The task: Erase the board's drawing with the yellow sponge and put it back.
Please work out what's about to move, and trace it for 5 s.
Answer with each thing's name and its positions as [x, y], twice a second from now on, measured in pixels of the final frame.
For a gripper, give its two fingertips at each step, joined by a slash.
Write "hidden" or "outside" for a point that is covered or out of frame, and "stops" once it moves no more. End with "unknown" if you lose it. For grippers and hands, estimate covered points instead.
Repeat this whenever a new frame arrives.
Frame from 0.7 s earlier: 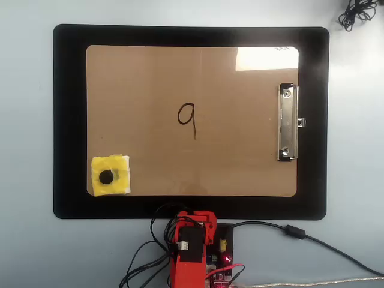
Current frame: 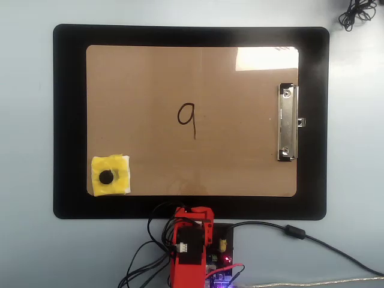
yellow sponge with black knob: [111, 175] [111, 175] [111, 175] [111, 175] [114, 168] [182, 147] [199, 125] [192, 138] [187, 133] [184, 123] [187, 106]
red robot gripper: [179, 209]/[187, 209] [111, 190]/[134, 175] [94, 180]/[117, 161] [97, 178]/[115, 161] [102, 171]/[117, 158] [172, 141]/[191, 139] [189, 117]/[209, 119] [181, 132]/[200, 132] [177, 127]/[196, 127] [174, 116]/[194, 115] [177, 100]/[196, 100]

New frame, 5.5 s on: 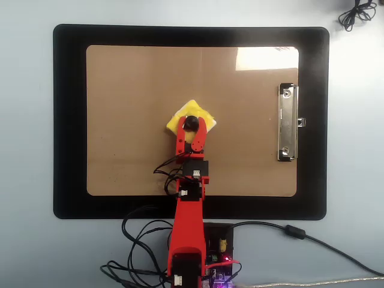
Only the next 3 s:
yellow sponge with black knob: [191, 124] [193, 145] [177, 110] [156, 115] [118, 158] [104, 170] [106, 167]
red robot gripper: [182, 118]/[201, 118] [185, 139]/[203, 140] [167, 105]/[185, 104] [145, 110]/[164, 106] [105, 156]/[123, 146] [89, 175]/[111, 161] [88, 178]/[116, 162]

